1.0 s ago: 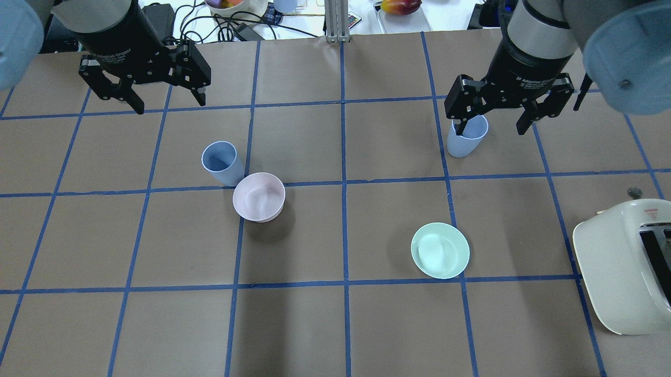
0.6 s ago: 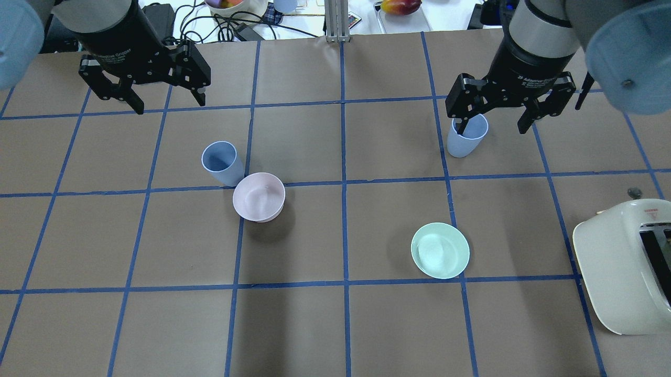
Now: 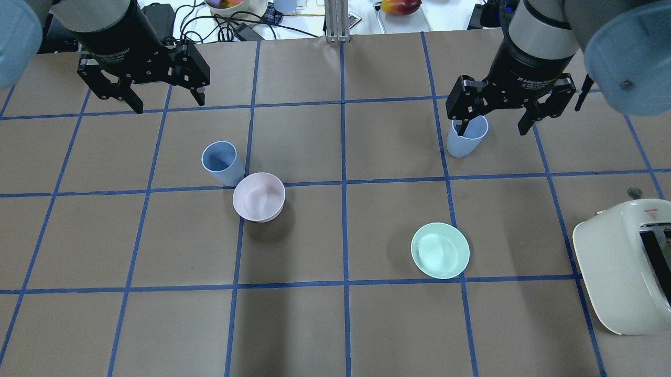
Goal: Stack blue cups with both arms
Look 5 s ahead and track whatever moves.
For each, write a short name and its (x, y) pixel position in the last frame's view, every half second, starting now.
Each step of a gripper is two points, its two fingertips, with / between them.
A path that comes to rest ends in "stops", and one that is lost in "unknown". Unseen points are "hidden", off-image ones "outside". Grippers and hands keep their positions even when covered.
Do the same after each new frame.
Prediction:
blue cup: (222, 163) (222, 163) (222, 163) (223, 156) (223, 145) (223, 135) (279, 115) (309, 112) (336, 113) (345, 113) (345, 113)
robot's left gripper: (144, 109)/(200, 101) (157, 119)/(210, 112) (199, 138)/(240, 135) (214, 154)/(251, 153) (232, 157)/(239, 157) (238, 127)/(239, 127) (289, 100)/(291, 99) (340, 101)/(342, 101) (353, 106)/(359, 103) (322, 92)/(359, 84) (262, 112)/(316, 110)
robot's right gripper: (461, 131)/(517, 131) (460, 132)/(517, 131) (460, 132)/(517, 131) (462, 132)/(518, 131) (476, 114)/(529, 114) (470, 101)/(514, 99) (478, 110)/(517, 107) (477, 124)/(513, 122) (468, 130)/(503, 129) (469, 138)/(487, 137) (476, 133)/(478, 133)

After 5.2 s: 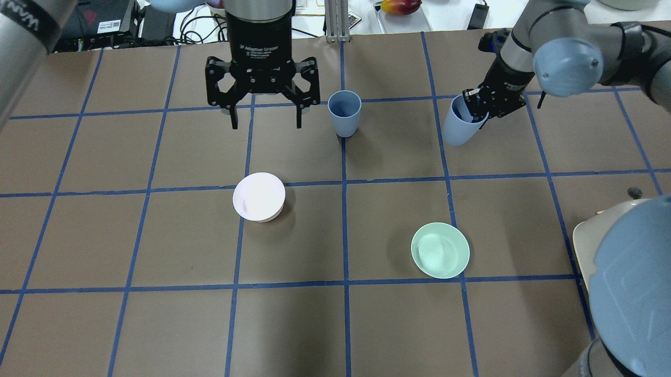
blue cup: (462, 119) (406, 85) (362, 79) (347, 83) (345, 86) (344, 89) (344, 93) (344, 96) stops
robot's left gripper: (238, 127)/(295, 125) (201, 164)/(258, 162) (200, 139)/(253, 136) (207, 142)/(259, 136) (208, 144)/(261, 137) (207, 144)/(260, 138) (205, 144)/(258, 137) (188, 138)/(242, 134) (164, 137)/(219, 134) stops
robot's right gripper: (474, 125)/(476, 125) (422, 90)/(425, 91) (374, 84)/(376, 85) (364, 89)/(365, 90) (361, 92)/(363, 93) (360, 95)/(364, 96) (351, 87)/(380, 94) (377, 70)/(420, 79) (432, 89)/(482, 94) (448, 115)/(504, 120) (462, 115)/(518, 117)

